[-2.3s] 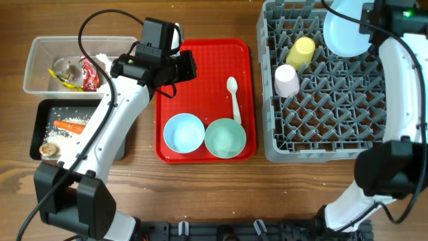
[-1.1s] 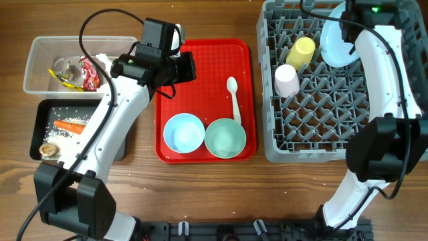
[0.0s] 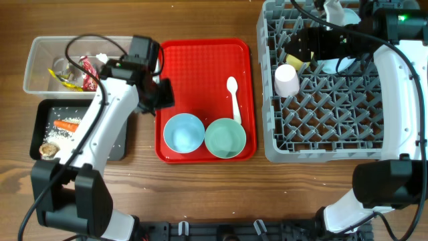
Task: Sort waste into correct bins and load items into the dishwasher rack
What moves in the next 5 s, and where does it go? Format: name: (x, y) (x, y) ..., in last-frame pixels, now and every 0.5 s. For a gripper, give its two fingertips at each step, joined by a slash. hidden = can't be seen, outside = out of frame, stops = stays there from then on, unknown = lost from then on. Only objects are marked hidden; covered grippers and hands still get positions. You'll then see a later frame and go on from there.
light blue bowl: (184, 133) (185, 125) (186, 116) (219, 94) (226, 89) (225, 91) (226, 90) (227, 87) (290, 67) (361, 76) (373, 81)
robot's left gripper: (156, 102)/(173, 98) (159, 131)/(170, 128) (166, 122)/(166, 122) (202, 91)/(202, 91) (204, 91)/(204, 91) (203, 91)/(203, 91) (203, 88)/(203, 88) (202, 84)/(204, 84) (177, 78)/(193, 75) (174, 76)/(180, 75) (173, 75)/(176, 74)
robot's right gripper: (286, 49)/(306, 47) (286, 51)/(306, 50) (285, 54)/(305, 52) (246, 71)/(262, 64) (240, 78)/(257, 72) (241, 80)/(241, 80) (237, 82)/(244, 79) (240, 81)/(240, 81) (311, 72)/(311, 72) (389, 82)/(389, 82) (394, 94)/(394, 94)

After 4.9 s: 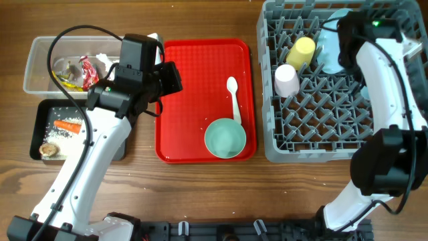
light blue plate: (338, 41) (338, 41) (324, 41) (318, 42) stops
light blue bowl: (375, 82) (362, 75) hidden (338, 85) hidden hidden hidden hidden (341, 82) hidden hidden
green bowl: (225, 138) (225, 138) (225, 138) (225, 138) (225, 138) (225, 138) (225, 138) (225, 138) (232, 120) (237, 108) (239, 107)
robot's left gripper: (173, 75)/(177, 74) (172, 76)/(176, 75) (171, 76)/(177, 75) (171, 77)/(178, 75) (172, 84)/(179, 83) (189, 118)/(201, 116) (200, 132)/(213, 131) (205, 141)/(207, 141) (212, 124)/(213, 124) (218, 109)/(218, 109) (218, 109)/(218, 109)
robot's right gripper: (399, 89)/(399, 89) (369, 92)/(369, 92) (336, 98)/(337, 98) (318, 86)/(347, 91) (298, 72)/(328, 70) (290, 77)/(321, 74) (290, 78)/(321, 74) (289, 78)/(321, 75) (287, 87)/(316, 84) (258, 101)/(284, 95) (245, 108)/(259, 104)

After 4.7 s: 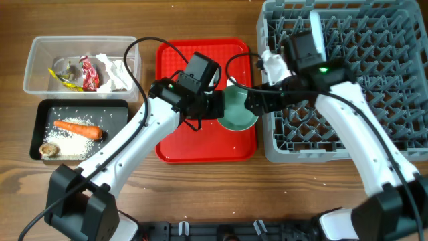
light blue plate: (318, 42) (318, 42) (318, 42) (318, 42) (318, 42) (320, 41) (323, 39) (326, 37) stops
green bowl: (237, 108) (240, 107) (261, 108) (344, 118) (372, 122) (359, 125) (353, 121) (350, 119) (350, 119) (343, 116) (330, 112)
yellow cup: hidden hidden (301, 53) (301, 53) (301, 53) (302, 51) (305, 48) (307, 46) stops
pale pink cup: (286, 80) (286, 80) (286, 80) (286, 80) (286, 80) (286, 78) (286, 73) (287, 68) stops
robot's left gripper: (218, 109)/(218, 109) (217, 110)/(218, 110) (199, 96)/(216, 94) (169, 84)/(185, 80) (164, 80)/(179, 76) (164, 80)/(178, 76) (165, 79)/(176, 76) (216, 89)/(216, 89) (248, 108)/(258, 108) (256, 117)/(256, 117) (262, 122)/(267, 122)
robot's right gripper: (246, 105)/(270, 99) (251, 106)/(253, 105) (271, 100)/(271, 100) (373, 120)/(373, 120) (397, 126)/(397, 126) (384, 131)/(384, 131) (372, 125)/(372, 125) (371, 123)/(371, 123) (370, 122)/(371, 122) (369, 122)/(369, 122) (352, 116)/(352, 116)

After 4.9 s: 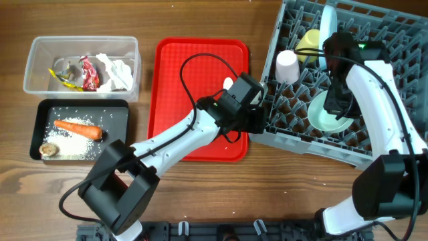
light blue plate: (327, 37) (328, 37) (332, 36) (332, 36) (330, 39) (333, 47) (340, 53) stops
light blue bowl: (340, 84) (339, 84) (338, 83) (338, 83) (338, 85) (345, 93) (357, 98) stops
green bowl: (330, 112) (329, 112) (325, 112) (325, 112) (341, 108) (365, 103) hidden hidden hidden (377, 44) hidden
grey dishwasher rack: (348, 82) (347, 82) (347, 83) (347, 83) (347, 86) (352, 92) (360, 95) stops
red tray: (200, 99) (199, 99) (194, 98) stops
yellow cup: (308, 45) (308, 44) (312, 42) (312, 42) (310, 45) (313, 55) (321, 63) stops
pale pink cup: (287, 67) (287, 66) (288, 61) (288, 61) (287, 64) (291, 76) (300, 86) stops
robot's left gripper: (264, 123)/(264, 123) (256, 115)/(265, 116) (249, 102)/(260, 103) (243, 100)/(254, 102) (247, 103)/(248, 103) (257, 117)/(258, 117) (282, 121)/(282, 121) (258, 110)/(259, 110) stops
robot's right gripper: (352, 116)/(352, 116) (350, 116)/(351, 116) (348, 117)/(348, 117) (348, 117)/(348, 117) (355, 101)/(356, 101) (413, 108)/(414, 108) outside (422, 45)/(422, 45) (391, 41)/(397, 40) (401, 45)/(402, 45) outside

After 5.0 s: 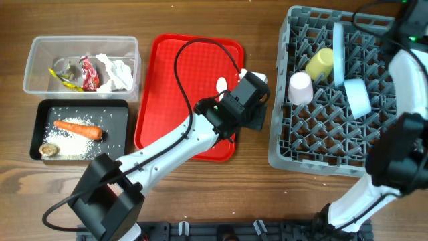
green bowl: hidden (394, 47) (386, 55) (374, 67) (368, 68) (368, 68) (368, 68) (368, 68) (368, 68) (368, 68) hidden
robot's left gripper: (257, 108)/(257, 108) (257, 104)/(257, 104) (251, 99)/(251, 99) (249, 98)/(253, 100) (246, 100)/(254, 102) (268, 115)/(280, 119) (280, 128)/(287, 131) (280, 124)/(289, 128) (257, 56)/(267, 57) (255, 73)/(263, 73) (177, 68)/(188, 64)
robot's right gripper: outside (415, 40)/(415, 40) (392, 46)/(409, 41) (378, 47)/(405, 44) (343, 56)/(369, 60) (328, 67)/(357, 73) (321, 79)/(351, 85) (315, 79)/(345, 84) (314, 79)/(343, 84) (311, 82)/(339, 87) (253, 69)/(273, 66)

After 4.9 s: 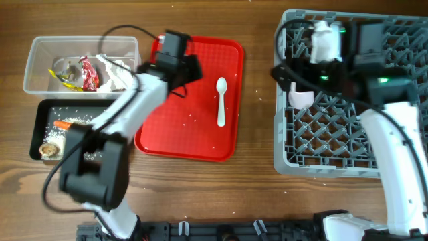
white plastic spoon: (221, 101) (221, 101) (221, 101) (217, 102) (218, 101) hidden hidden (350, 99) (337, 113) (332, 124) (331, 126)
robot's left gripper: (189, 70)/(199, 67) (152, 91)/(171, 86) (145, 96)/(166, 91) (145, 98)/(166, 93) stops
robot's right gripper: (269, 71)/(292, 69) (214, 93)/(230, 92) (212, 102)/(227, 103) (211, 103)/(219, 103) (217, 102)/(218, 102) (219, 84)/(220, 84) (344, 76)/(345, 76) (344, 105)/(344, 105) (329, 118)/(330, 118) (328, 115)/(340, 118) (318, 110)/(340, 117)

